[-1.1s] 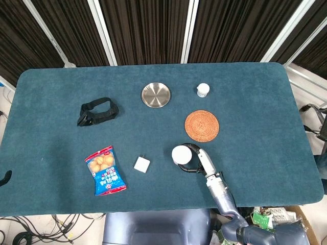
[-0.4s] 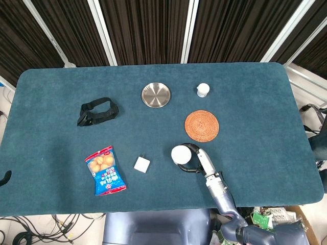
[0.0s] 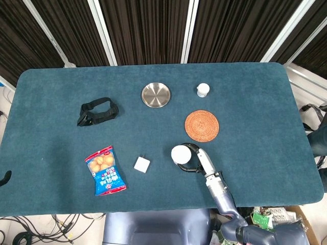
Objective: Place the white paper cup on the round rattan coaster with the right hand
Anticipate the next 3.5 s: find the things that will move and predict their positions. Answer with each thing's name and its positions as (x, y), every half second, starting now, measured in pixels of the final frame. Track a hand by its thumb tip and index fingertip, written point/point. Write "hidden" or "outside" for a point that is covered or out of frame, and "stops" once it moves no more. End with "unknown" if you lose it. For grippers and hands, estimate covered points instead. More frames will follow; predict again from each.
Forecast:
white paper cup: (181, 155) (181, 154) (186, 141) (202, 123) (208, 118) stops
right robot hand: (177, 163)/(180, 146) (177, 162)/(180, 144) (183, 150)/(187, 132) (199, 131)/(205, 113) (204, 125)/(212, 109) (201, 130)/(212, 105) (216, 132)/(227, 101) (249, 138)/(254, 103)

